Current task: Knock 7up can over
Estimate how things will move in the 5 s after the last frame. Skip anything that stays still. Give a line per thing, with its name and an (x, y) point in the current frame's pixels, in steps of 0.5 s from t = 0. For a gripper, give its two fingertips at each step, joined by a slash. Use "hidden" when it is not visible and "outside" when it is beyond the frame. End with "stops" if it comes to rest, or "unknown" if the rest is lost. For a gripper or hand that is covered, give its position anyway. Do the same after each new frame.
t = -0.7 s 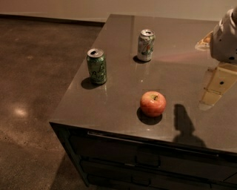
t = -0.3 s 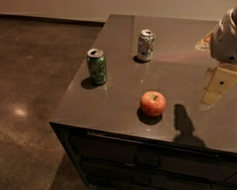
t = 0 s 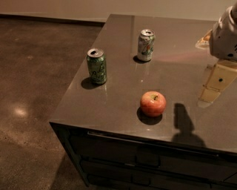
robot gripper: (202, 105)/(197, 46) (193, 89)/(194, 39) (182, 75)/(189, 36) (170, 61)/(183, 34) (160, 55)/(173, 34) (150, 52)/(163, 34) (141, 49)/(153, 34) (139, 48)/(148, 36) (137, 47)/(144, 37) (138, 46)/(143, 39) (144, 47)/(148, 40)

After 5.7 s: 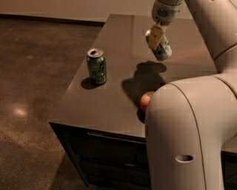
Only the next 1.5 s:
white 7up can: (158, 45) (158, 53) (157, 57) (157, 58)
robot gripper: (152, 49)/(155, 41) (152, 58)/(154, 49) (151, 64)/(153, 55) (150, 68)/(152, 58)

